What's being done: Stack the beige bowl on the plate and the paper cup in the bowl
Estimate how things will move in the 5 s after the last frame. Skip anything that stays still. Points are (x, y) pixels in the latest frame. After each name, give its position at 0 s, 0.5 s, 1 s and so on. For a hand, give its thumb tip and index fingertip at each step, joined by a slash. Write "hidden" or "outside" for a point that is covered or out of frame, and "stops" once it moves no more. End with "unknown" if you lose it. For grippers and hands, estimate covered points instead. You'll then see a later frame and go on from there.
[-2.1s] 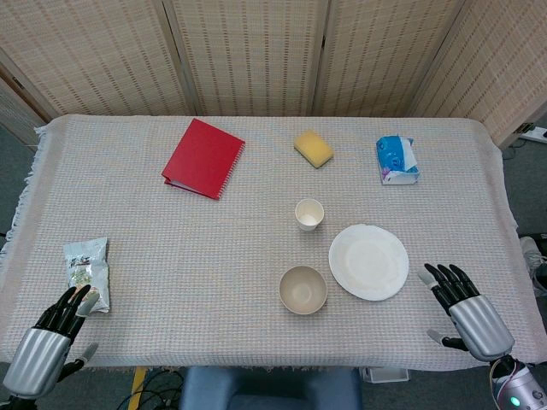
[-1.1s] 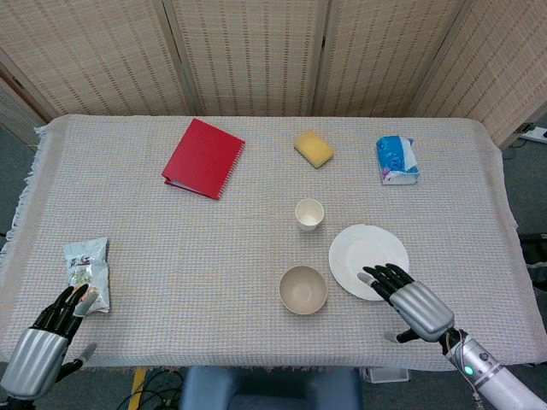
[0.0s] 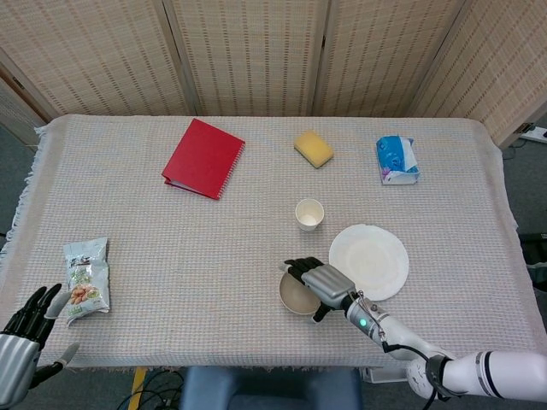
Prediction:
beige bowl: (303, 290) (303, 290) (303, 287) (328, 272) (376, 261) stops
left robot hand: (77, 344)/(69, 293) (75, 344)/(67, 294) (74, 345)/(65, 294) (81, 344)/(76, 293) (94, 344)/(96, 293) (93, 343)/(94, 292) (93, 343)/(94, 292) (94, 342)/(95, 292) (88, 340)/(85, 288) (79, 333)/(73, 279) (75, 328)/(67, 276)
right robot hand: (311, 320)/(279, 266) (309, 319)/(279, 266) (307, 315)/(281, 266) (333, 300)/(308, 248) (374, 285)/(357, 233) (381, 286)/(366, 236) (378, 283)/(364, 227) (373, 273)/(362, 211) (342, 258)/(330, 197) (323, 240)/(306, 183) (311, 237)/(296, 187)

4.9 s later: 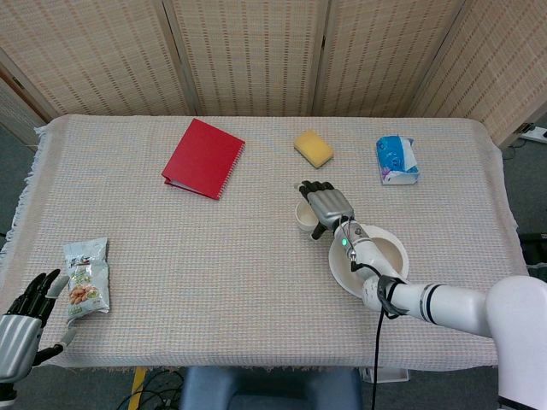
white paper cup: (309, 214) (309, 214) (311, 217) (319, 217) (360, 221) (397, 246) (394, 255) (387, 254) (385, 254) (382, 256) (381, 257)
left robot hand: (75, 328)/(67, 276) (74, 327)/(67, 275) (75, 327)/(67, 276) (79, 329)/(73, 278) (88, 331)/(88, 279) (97, 332)/(99, 283) (95, 333)/(96, 284) (90, 333)/(90, 284) (88, 335)/(87, 285) (86, 339)/(85, 288) (86, 341)/(84, 291)
right robot hand: (310, 237)/(295, 185) (313, 237)/(299, 196) (309, 233)/(302, 201) (317, 233)/(309, 199) (357, 238)/(350, 200) (394, 262)/(386, 225) (391, 270)/(383, 234) (384, 268)/(377, 233) (385, 267)/(376, 228) (389, 268)/(378, 218) (407, 266)/(399, 203)

